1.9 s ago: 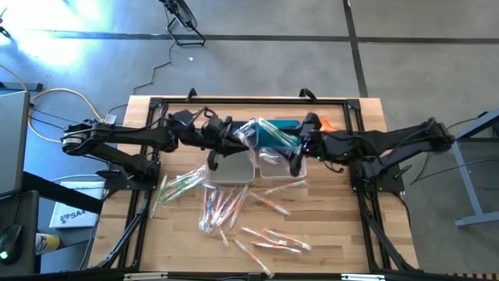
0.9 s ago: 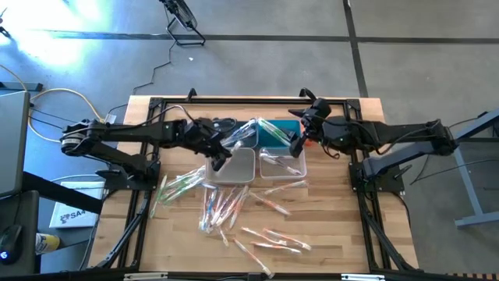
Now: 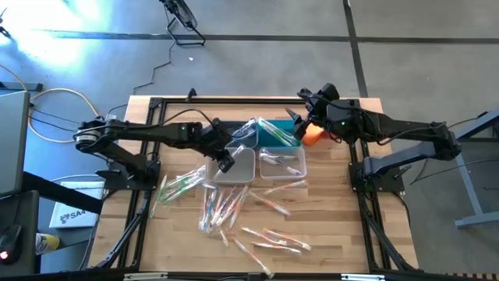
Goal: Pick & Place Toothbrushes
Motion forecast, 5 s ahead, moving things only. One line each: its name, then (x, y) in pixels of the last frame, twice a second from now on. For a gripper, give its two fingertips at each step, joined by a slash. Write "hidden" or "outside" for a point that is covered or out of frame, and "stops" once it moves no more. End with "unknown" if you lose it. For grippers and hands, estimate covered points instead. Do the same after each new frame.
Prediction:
robot's left gripper: (231, 158)/(232, 159) (234, 162)/(234, 162) (237, 160)/(238, 161) (235, 160)/(239, 164) (236, 161)/(239, 164) (237, 157)/(237, 158) (232, 154)/(232, 154) (224, 148)/(224, 148) (226, 151)/(226, 151) (219, 149)/(219, 149) (202, 146)/(202, 146)
robot's right gripper: (286, 108)/(297, 95) (289, 102)/(301, 90) (290, 103)/(301, 90) (290, 104)/(301, 91) (290, 104)/(301, 91) (289, 104)/(301, 92) (285, 111)/(295, 98) (282, 121)/(290, 108) (282, 128)/(290, 114) (282, 129)/(289, 116) (280, 131)/(287, 117)

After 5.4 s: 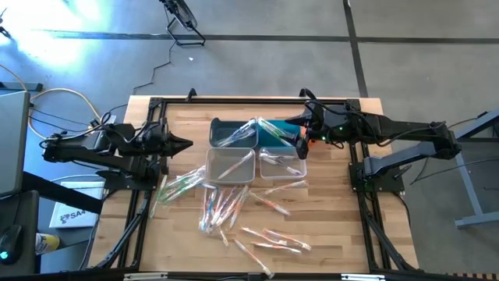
robot's right gripper: (280, 135)/(285, 122) (277, 151)/(282, 136) (267, 176)/(272, 162) (267, 200)/(272, 187) (268, 210)/(274, 198) (270, 208)/(277, 196) (270, 208)/(277, 196) (269, 210)/(276, 198) (272, 207)/(276, 200) (275, 204)/(276, 203) (275, 205)/(275, 205)

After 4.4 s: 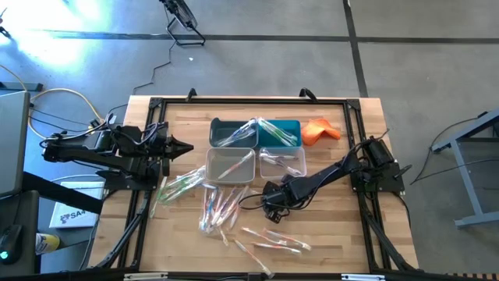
wrapped orange toothbrush: (269, 202) (268, 200) (267, 187) (266, 165) (264, 150) (260, 145) (258, 142) (257, 139) (257, 136) (254, 138) (252, 138)
robot's left gripper: (194, 148)/(194, 148) (194, 147)/(194, 148) (194, 148)/(194, 148) (199, 144)/(199, 144) (217, 143)/(217, 143) (234, 139)/(235, 144) (241, 134)/(242, 141) (250, 128)/(251, 136) stops
robot's right gripper: (275, 204)/(276, 202) (276, 206)/(276, 206) (272, 194)/(272, 194) (272, 169)/(272, 168) (269, 154)/(270, 153) (262, 147)/(263, 146) (259, 146)/(259, 145) (258, 139)/(258, 138) (258, 139)/(258, 138) (257, 143)/(257, 142) (254, 144)/(254, 143)

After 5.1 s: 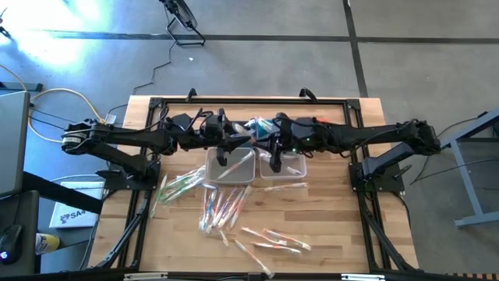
wrapped orange toothbrush: (252, 138) (252, 139) (252, 140) (253, 140) (253, 141) (242, 148) (225, 147) (228, 154) (232, 164) stops
robot's left gripper: (251, 130)/(251, 138) (251, 132)/(251, 136) (251, 133)/(251, 134) (251, 133)/(251, 134) (251, 133)/(251, 134) (245, 140)/(245, 140) (228, 139)/(228, 140) (233, 147)/(233, 147) (238, 160)/(238, 160) stops
robot's right gripper: (254, 143)/(254, 142) (254, 142)/(254, 141) (254, 142)/(254, 141) (253, 144)/(254, 140) (258, 144)/(261, 131) (287, 133)/(291, 121) (289, 132)/(293, 119) stops

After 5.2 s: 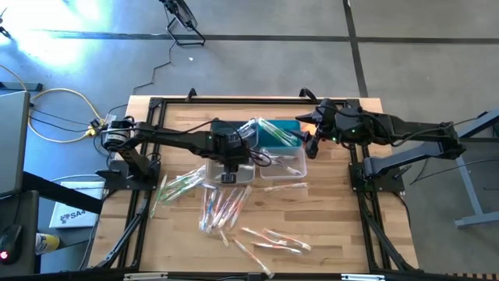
robot's left gripper: (238, 160)/(238, 166) (245, 156)/(245, 162) (252, 155)/(252, 155) (256, 153)/(256, 153) (250, 151)/(250, 151) (230, 145)/(230, 145) (206, 136)/(206, 136) (192, 135)/(192, 135) (193, 136)/(193, 136) stops
robot's right gripper: (291, 130)/(296, 119) (292, 131)/(297, 120) (292, 131)/(297, 120) (292, 133)/(296, 124) (294, 136)/(297, 127) (295, 136)/(298, 128) (296, 138)/(299, 129) (290, 155)/(292, 150) (285, 182)/(285, 182) (288, 193)/(288, 193) (285, 186)/(285, 186)

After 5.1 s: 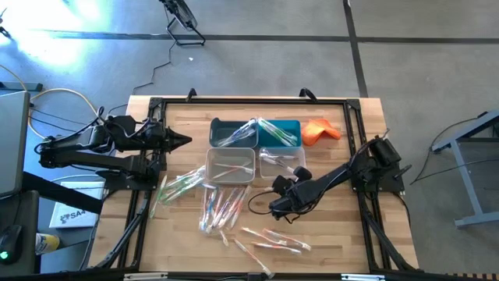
wrapped orange toothbrush: (285, 187) (285, 188) (280, 204) (280, 204) (280, 204) (280, 205) (280, 205) (281, 205) stops
robot's right gripper: (284, 184)/(284, 184) (286, 185)/(286, 185) (281, 202)/(281, 202) (276, 200)/(276, 200) (276, 214)/(276, 213) (277, 208)/(278, 201) (283, 208)/(283, 201) (286, 208)/(287, 201) stops

